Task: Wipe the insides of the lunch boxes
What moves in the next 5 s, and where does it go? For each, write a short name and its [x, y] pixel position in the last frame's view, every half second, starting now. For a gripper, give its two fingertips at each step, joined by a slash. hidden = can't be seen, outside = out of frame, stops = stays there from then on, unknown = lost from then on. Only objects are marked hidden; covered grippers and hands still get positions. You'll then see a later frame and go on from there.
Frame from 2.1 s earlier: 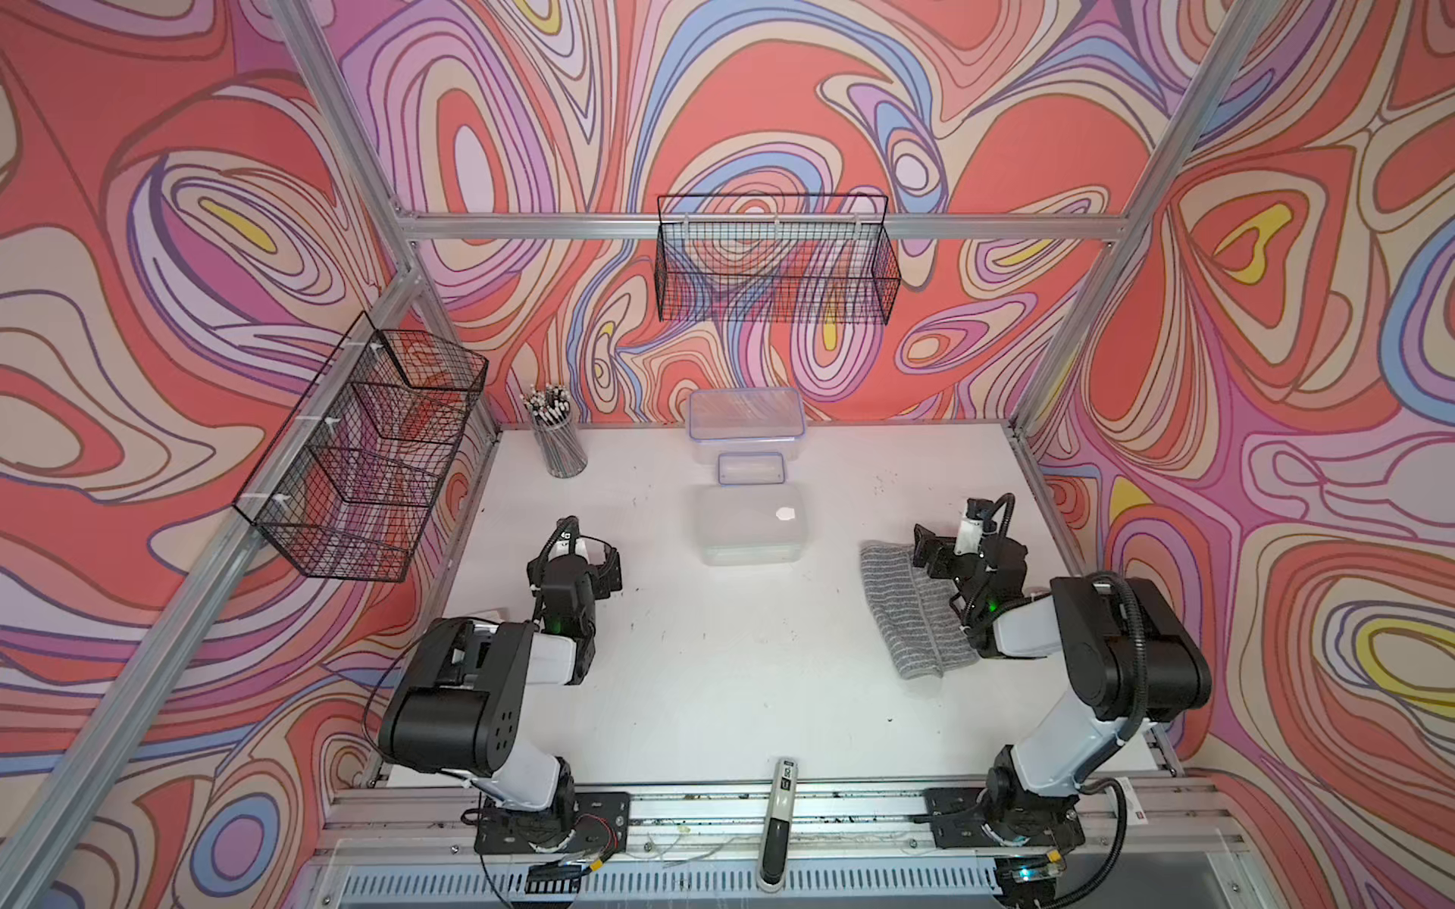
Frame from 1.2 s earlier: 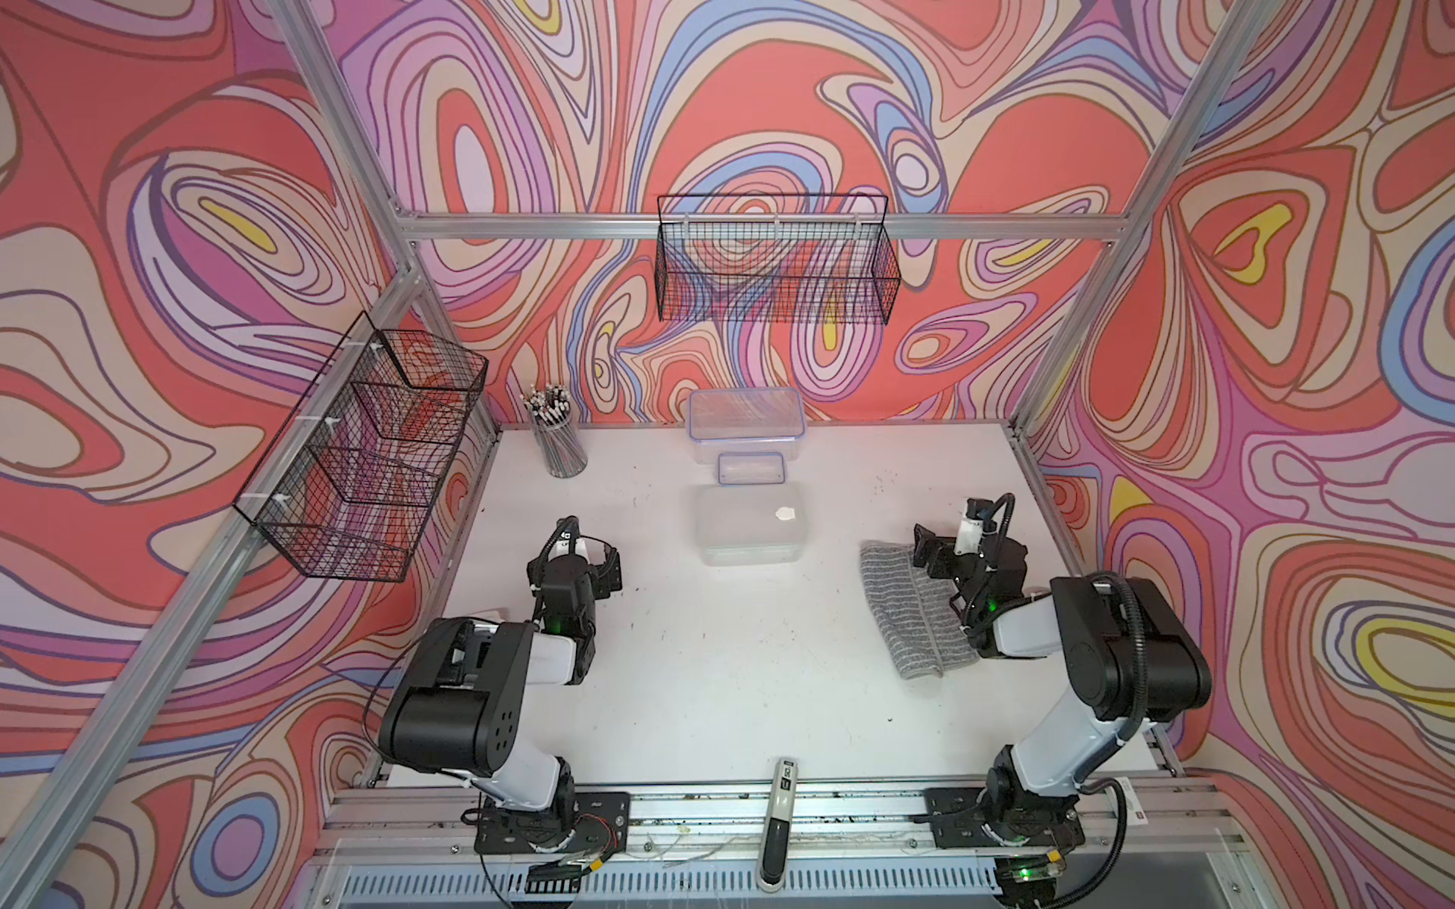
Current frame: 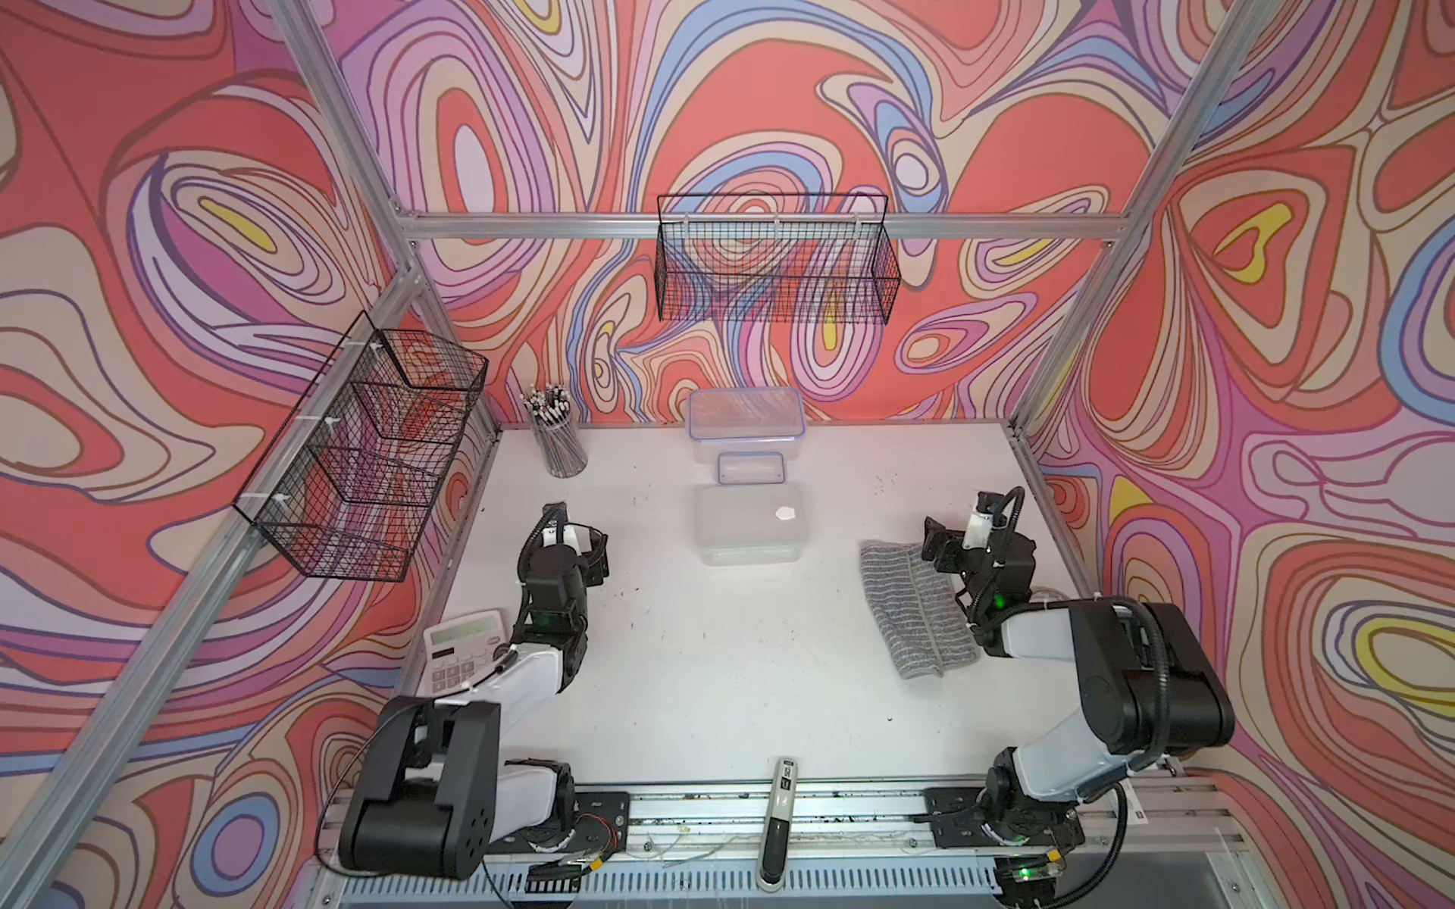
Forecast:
left gripper: [534, 543]/[598, 543] [618, 494]/[649, 501] [689, 499]/[698, 520] [729, 502]/[734, 526] [740, 510]/[742, 535] [743, 514]/[744, 539] [747, 517]/[747, 542] [754, 520]/[753, 545] [762, 524]/[760, 551] stops
right gripper: [925, 527]/[975, 525] [863, 474]/[892, 476] [814, 494]/[841, 499] [804, 509]/[824, 529] [802, 509]/[815, 546] stops

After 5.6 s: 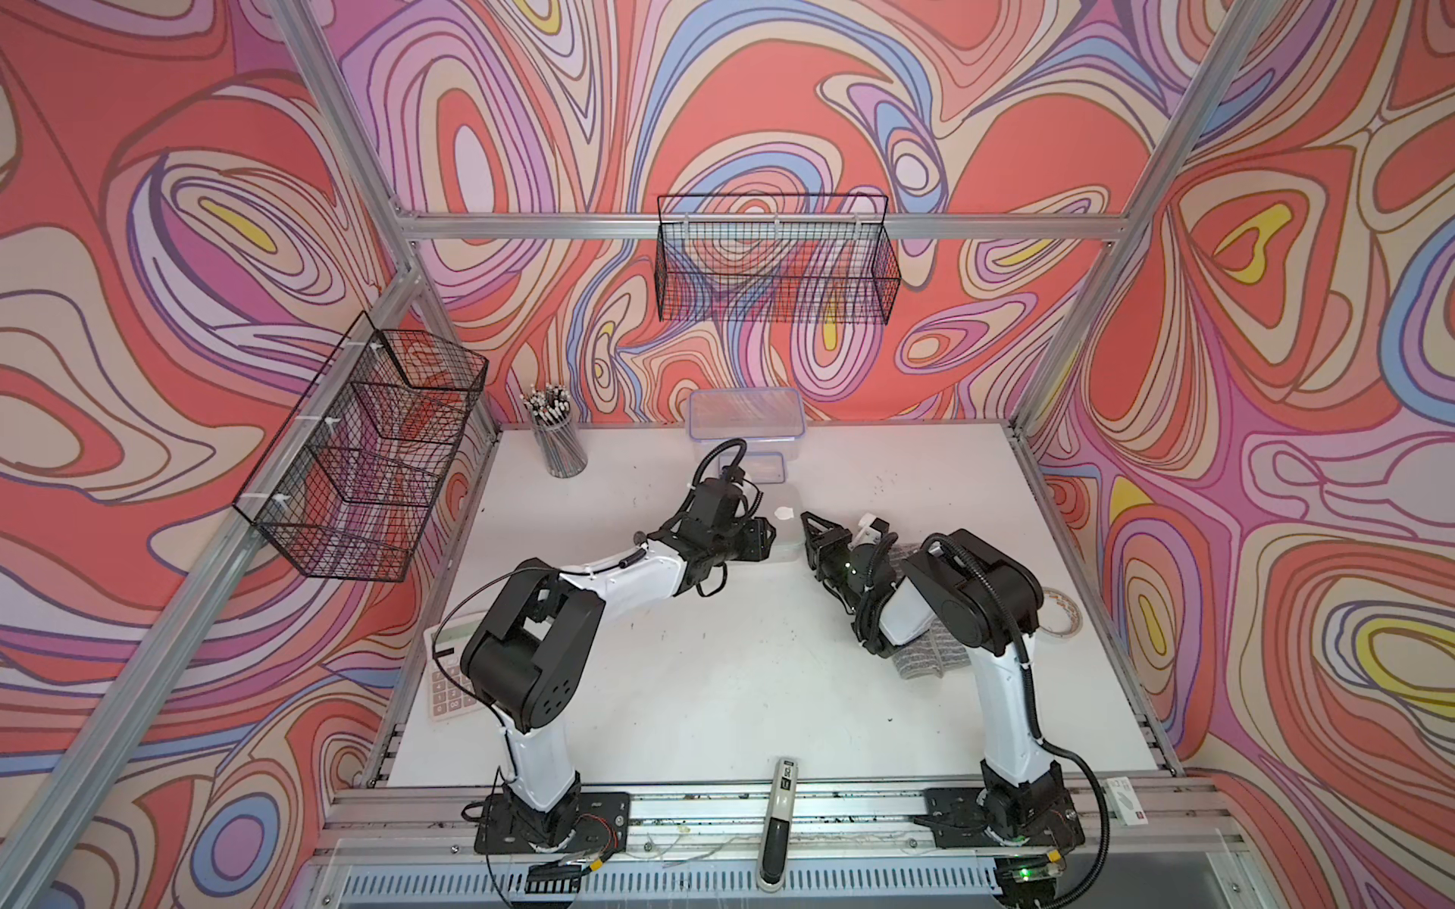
left gripper: [771, 523]/[768, 550] [771, 522]/[768, 549] [771, 521]/[768, 548] [765, 517]/[763, 544] [737, 500]/[737, 527] [696, 495]/[704, 520] [663, 518]/[675, 544] [680, 527]/[675, 559] [682, 520]/[680, 552] [688, 512]/[685, 542] [693, 516]/[689, 545]
right gripper: [803, 514]/[807, 545] [805, 516]/[810, 546] [807, 518]/[812, 547] [810, 521]/[815, 547] [811, 522]/[819, 546] [808, 515]/[819, 526] [780, 507]/[786, 487] [741, 525]/[743, 500] stops

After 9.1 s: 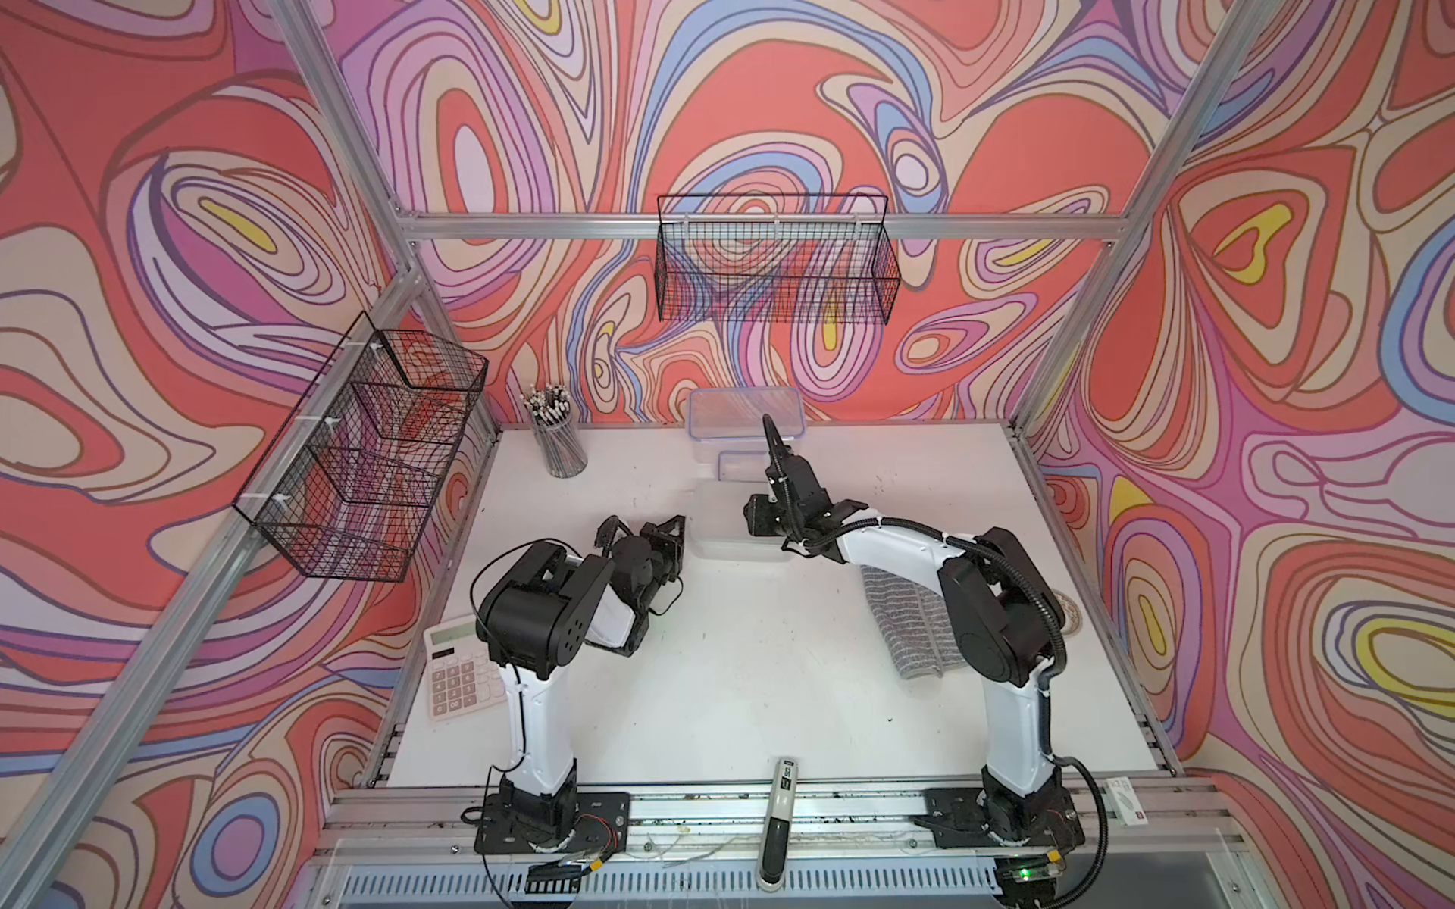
translucent lidded lunch box with white valve: [746, 520] [747, 522] [749, 524] [751, 525] [752, 526] [753, 527] [753, 532] [758, 541] [767, 554] stops
left gripper: [684, 516]/[684, 532] [687, 525]/[684, 546] [690, 535]/[684, 560] [697, 524]/[692, 550] [713, 480]/[712, 503] [729, 449]/[731, 469] [732, 466]/[739, 486] [727, 488]/[740, 508] [726, 518]/[744, 539] [727, 541]/[751, 562] [723, 556]/[750, 576]
right gripper: [748, 527]/[748, 500] [744, 526]/[743, 498] [739, 525]/[737, 496] [736, 530]/[738, 510] [735, 544]/[749, 547] [732, 552]/[755, 577] [727, 553]/[753, 579] [736, 559]/[759, 584] [761, 561]/[779, 585] [781, 550]/[796, 573] [776, 539]/[789, 562]

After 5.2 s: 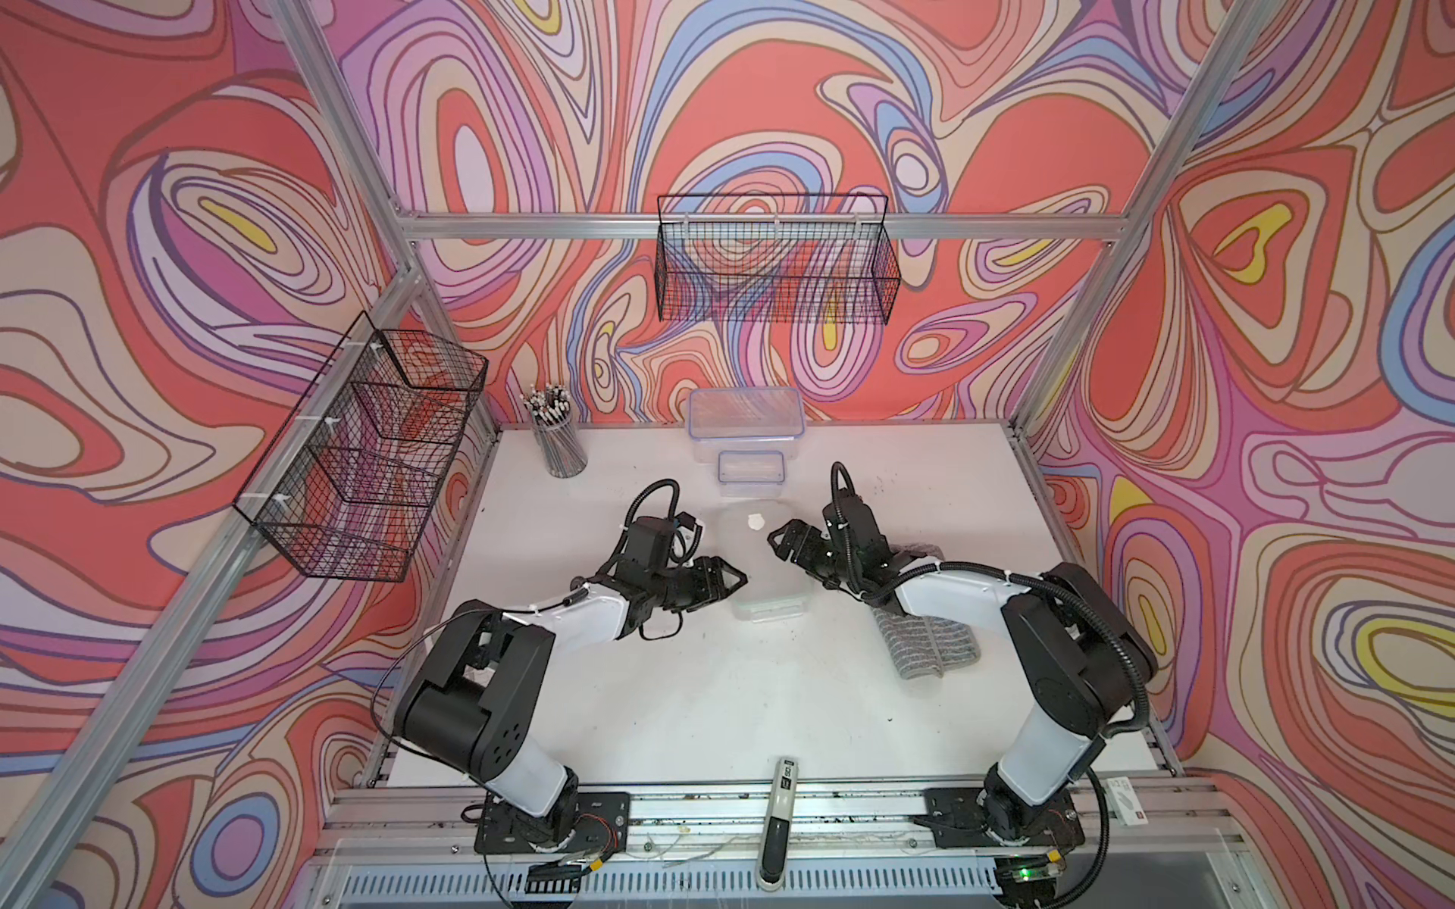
left gripper: [721, 561]/[748, 582] [716, 529]/[739, 548] stops
right gripper: [768, 536]/[782, 559] [762, 534]/[778, 554] [781, 519]/[792, 540] [799, 529]/[815, 553] [794, 532]/[808, 567] [796, 532]/[805, 569] [796, 534]/[805, 572] [798, 530]/[805, 571] [800, 532]/[807, 570] [802, 534]/[809, 568] [792, 545]/[802, 578]

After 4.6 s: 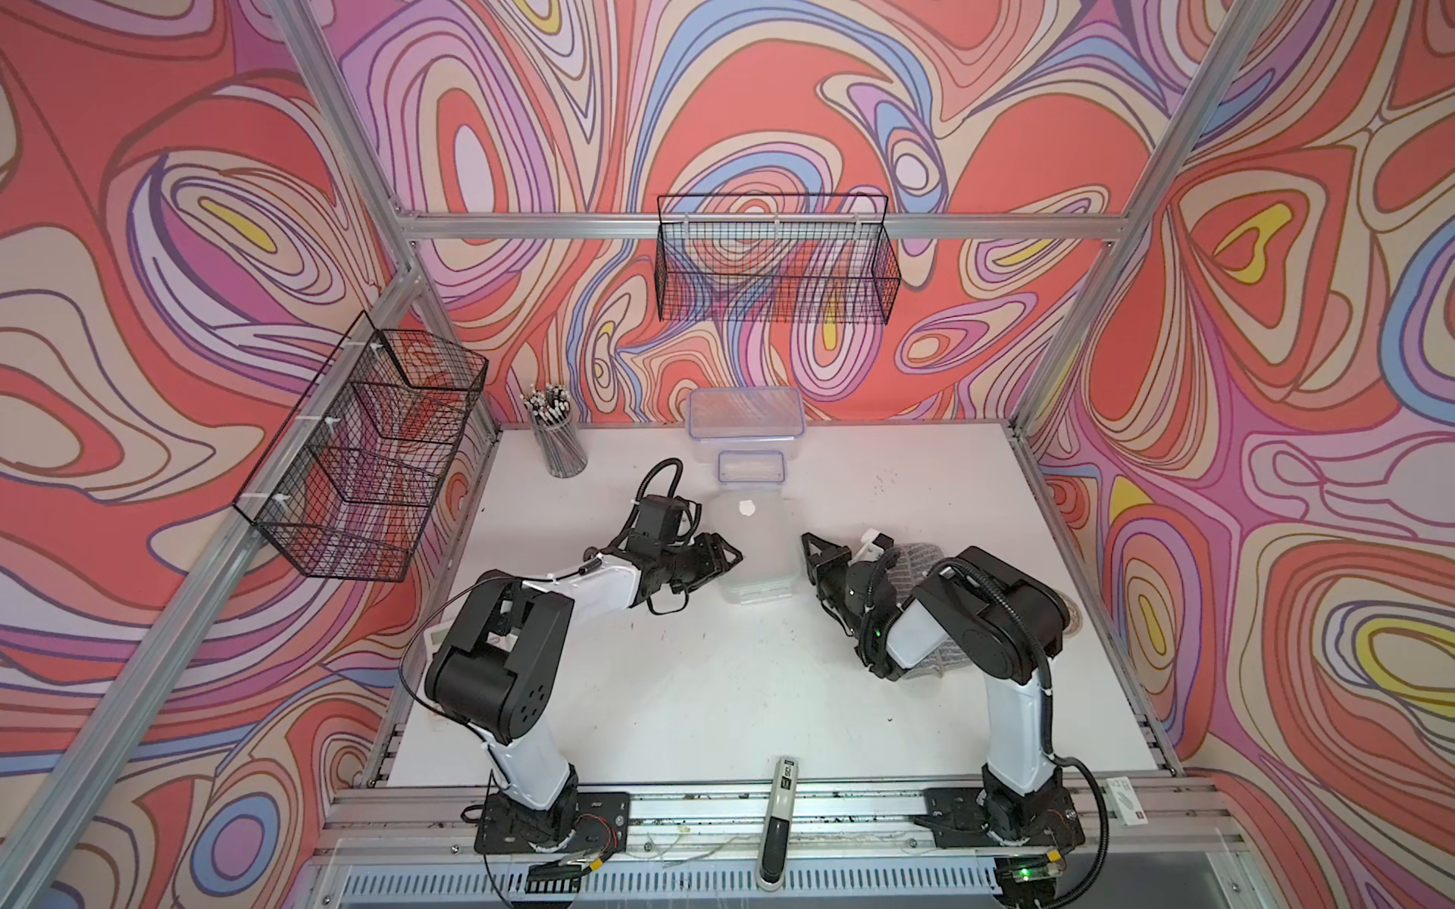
left gripper: [718, 536]/[741, 557] [717, 531]/[739, 553] [716, 526]/[736, 549] [712, 523]/[725, 546] [703, 526]/[689, 554] [696, 539]/[692, 571] [701, 544]/[698, 576] [708, 541]/[704, 574] [716, 536]/[709, 569] stops
right gripper: [803, 534]/[809, 568] [790, 548]/[801, 581] [785, 559]/[797, 590] [801, 552]/[808, 570] [777, 538]/[783, 510] [741, 553]/[743, 524] [738, 559]/[738, 528] [739, 562]/[739, 531] [741, 566]/[740, 534] stops

